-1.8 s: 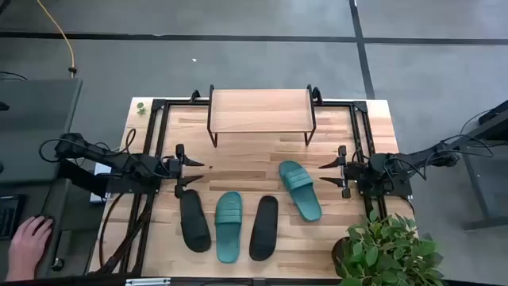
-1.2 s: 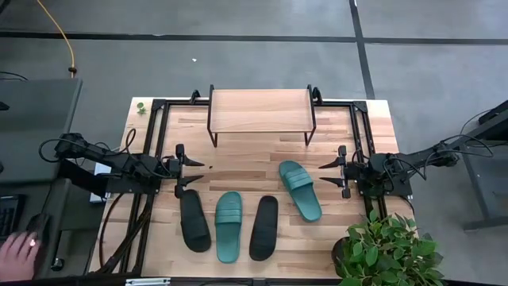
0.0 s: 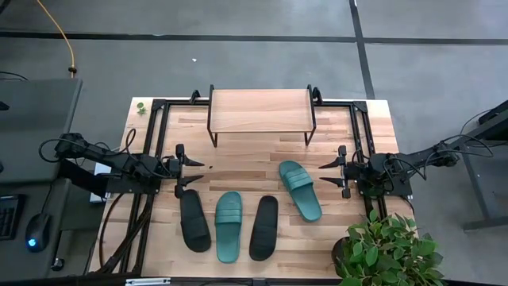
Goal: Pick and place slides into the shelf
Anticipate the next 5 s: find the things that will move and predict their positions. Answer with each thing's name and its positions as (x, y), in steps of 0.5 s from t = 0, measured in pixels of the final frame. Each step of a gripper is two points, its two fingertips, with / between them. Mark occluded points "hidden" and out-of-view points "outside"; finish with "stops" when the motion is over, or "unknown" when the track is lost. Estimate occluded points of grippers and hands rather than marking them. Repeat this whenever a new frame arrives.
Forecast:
robot's left gripper: (204, 166)/(204, 176) (204, 166)/(204, 176) (204, 166)/(204, 176) (204, 166)/(204, 176) (204, 166)/(204, 176) (204, 166)/(204, 176) (205, 168)/(204, 177) (205, 167)/(204, 176) (203, 162)/(203, 171) (199, 157)/(198, 166) (199, 157)/(198, 166)
robot's right gripper: (319, 178)/(318, 169) (319, 178)/(318, 169) (319, 178)/(318, 169) (319, 178)/(318, 169) (319, 178)/(318, 169) (319, 178)/(318, 169) (319, 177)/(318, 168) (319, 177)/(318, 168) (320, 172)/(319, 164) (321, 168)/(321, 159) (326, 160)/(326, 152)

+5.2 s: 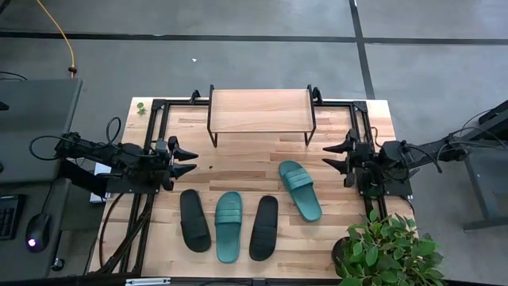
robot's left gripper: (199, 157)/(198, 166) (199, 157)/(198, 165) (195, 150)/(195, 159) (206, 149)/(205, 159) (217, 153)/(217, 163) stops
robot's right gripper: (320, 159)/(321, 150) (317, 150)/(319, 140) (319, 152)/(321, 142) (314, 170)/(316, 161) (310, 187)/(310, 178) (304, 192)/(304, 184) (296, 193)/(296, 185) (296, 193)/(297, 185) (299, 190)/(300, 183) (293, 185)/(295, 178) (293, 185)/(294, 179)

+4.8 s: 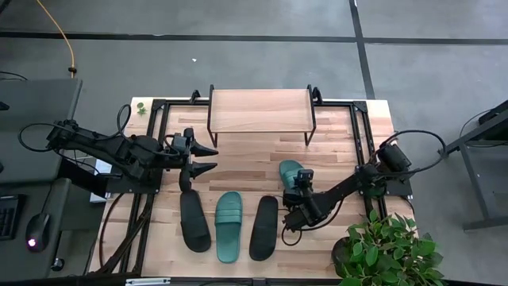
teal slide sandal: (298, 190) (297, 190) (297, 189) (297, 184) (297, 172) (296, 156) (296, 140) (292, 128) (289, 119) (292, 111) (294, 103)
robot's right gripper: (293, 185)/(294, 178) (292, 183)/(292, 182) (294, 181)/(294, 181) (298, 176)/(298, 176) (298, 168)/(298, 168) (292, 157)/(292, 157) (294, 135)/(294, 135) (293, 116)/(293, 116) (287, 106)/(287, 106) (290, 96)/(290, 96) (293, 88)/(293, 88)

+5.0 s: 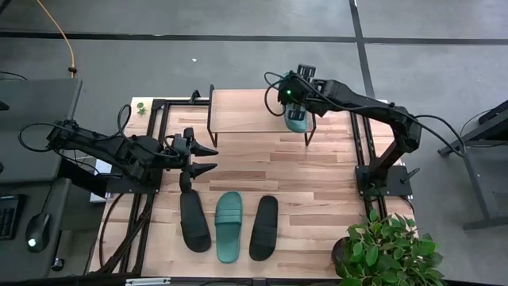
robot's left gripper: (219, 154)/(219, 165) (219, 154)/(219, 165) (219, 154)/(219, 165) (219, 154)/(219, 165) (219, 154)/(219, 165) (219, 154)/(219, 165) (219, 154)/(219, 165) (219, 154)/(219, 165) (218, 158)/(218, 168) (218, 173)/(217, 184) (217, 197)/(214, 208)
robot's right gripper: (293, 88)/(293, 88) (293, 87)/(293, 87) (293, 90)/(293, 90) (298, 94)/(298, 93) (298, 98)/(299, 95) (296, 104)/(297, 97) (291, 111)/(292, 104) (282, 122)/(283, 115) (270, 138)/(271, 130) (268, 145)/(270, 137) (264, 156)/(265, 149)

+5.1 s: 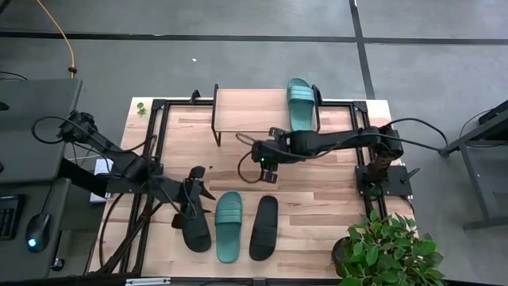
robot's left gripper: (215, 200)/(212, 211) (214, 192)/(212, 203) (221, 185)/(220, 194) (220, 189)/(218, 196) (222, 195)/(220, 202) (223, 200)/(221, 206) (223, 203)/(220, 209) (223, 204)/(220, 210) (225, 206)/(222, 213) (227, 208)/(224, 214) (225, 211)/(225, 211)
robot's right gripper: (262, 160)/(264, 153) (259, 178)/(260, 170) (257, 189)/(258, 181) (257, 195)/(257, 186) stops

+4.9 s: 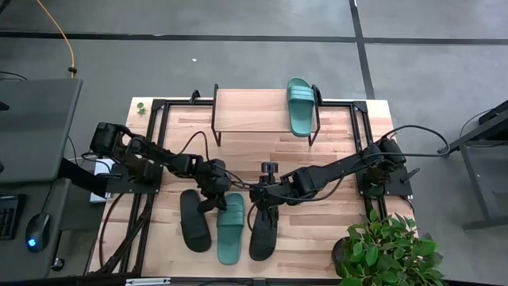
teal slide sandal: (230, 228) (233, 230) (233, 224) (234, 215) (235, 193) (235, 186) stops
robot's left gripper: (225, 210)/(225, 211) (228, 211)/(228, 211) (226, 209)/(226, 209) (225, 202)/(225, 202) (221, 189)/(221, 189) (221, 183)/(221, 183) stops
robot's right gripper: (256, 196)/(256, 188) (255, 196)/(255, 188) (257, 200)/(256, 192) (256, 202)/(255, 194) (252, 200)/(251, 193) (247, 197)/(246, 192) (244, 195)/(242, 190) (245, 193)/(243, 189) (243, 187)/(242, 183) (239, 183)/(239, 179) (238, 183)/(238, 183)

